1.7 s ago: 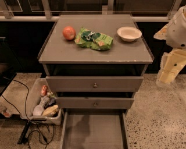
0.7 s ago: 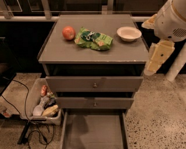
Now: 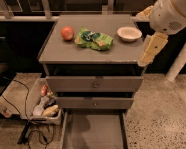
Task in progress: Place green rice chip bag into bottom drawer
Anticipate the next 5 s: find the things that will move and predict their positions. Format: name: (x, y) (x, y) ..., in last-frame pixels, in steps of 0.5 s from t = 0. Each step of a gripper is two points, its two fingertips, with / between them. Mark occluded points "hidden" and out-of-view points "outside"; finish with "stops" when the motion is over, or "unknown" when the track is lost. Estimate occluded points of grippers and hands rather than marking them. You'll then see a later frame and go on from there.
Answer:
robot gripper: (141, 65)/(136, 17) (129, 56)/(128, 12) (120, 50)/(122, 11) (113, 47)/(116, 14) (105, 48)/(108, 17) (99, 49)/(102, 21) (96, 50)/(100, 23) (95, 51)/(99, 27) (94, 52)/(98, 30) (93, 50)/(97, 33) (93, 47)/(96, 36)

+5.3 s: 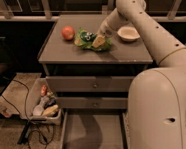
green rice chip bag: (92, 41) (93, 40) (95, 40) (100, 40) (107, 46) (113, 53) (115, 61) (111, 69) (106, 84) (105, 94) (105, 97)
robot gripper: (93, 46)/(96, 38) (94, 45)/(96, 36) (96, 44)/(99, 36) (101, 43)/(103, 35) (108, 49)/(110, 40) (113, 57)/(116, 47) (115, 64)/(117, 55) (112, 72)/(114, 63) (107, 87)/(109, 78) (106, 98)/(108, 89) (107, 102)/(109, 94)

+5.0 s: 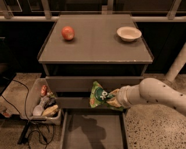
green rice chip bag: (105, 97) (105, 95) (103, 97) (100, 106) (99, 114) (98, 119) (98, 120) (101, 119) (102, 118) (100, 119) (99, 122)
robot gripper: (107, 102)/(109, 94) (107, 100)/(109, 93) (105, 101)/(106, 94) (102, 109)/(103, 103) (99, 118)/(101, 112) (99, 122)/(100, 117) (98, 123)/(100, 118) (101, 122)/(103, 117) (102, 122)/(104, 116) (101, 123)/(102, 118) (99, 125)/(101, 120)

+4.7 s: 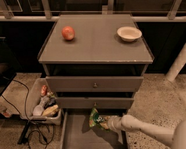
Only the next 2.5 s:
green rice chip bag: (99, 120) (98, 122) (98, 123) (98, 124) (98, 125) (98, 126)
robot gripper: (100, 124)/(101, 119) (99, 125)/(100, 121) (99, 126)/(100, 122) (99, 127)/(100, 122) (98, 128)/(101, 123) (96, 133)/(104, 119)

